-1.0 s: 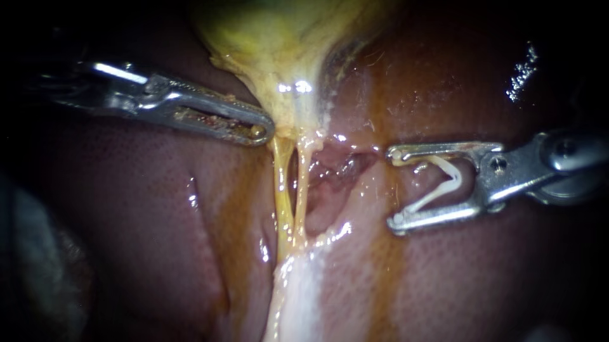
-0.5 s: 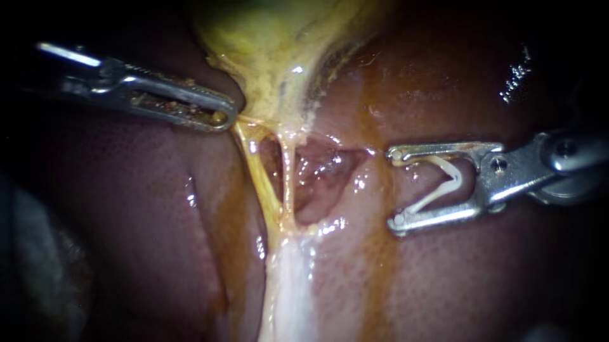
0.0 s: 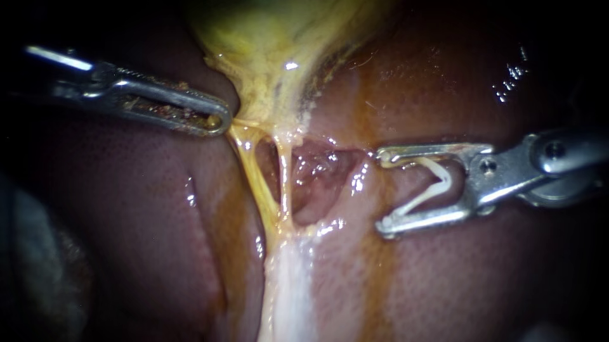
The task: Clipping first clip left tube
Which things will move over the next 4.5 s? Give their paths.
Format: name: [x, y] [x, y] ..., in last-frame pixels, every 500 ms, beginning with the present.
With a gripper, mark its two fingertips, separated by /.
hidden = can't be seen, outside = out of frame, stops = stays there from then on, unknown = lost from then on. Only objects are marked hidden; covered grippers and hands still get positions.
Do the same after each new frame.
white surgical clip: [422, 185] [358, 196] [319, 209] [307, 214] [298, 215] [273, 220] [251, 235] [247, 242] [251, 242] [251, 237]
yellow cystic duct: [257, 184] [257, 184] [257, 184] [259, 185] [259, 185] [257, 185] [250, 189] stops
right gripper: [377, 156]/[378, 228] [319, 164]/[312, 236] [282, 181]/[274, 250] [271, 187]/[265, 251] [263, 190]/[258, 251] [238, 196]/[235, 257] [216, 212]/[213, 274] [211, 227]/[207, 277] [213, 239]/[209, 264] [212, 243]/[211, 256]

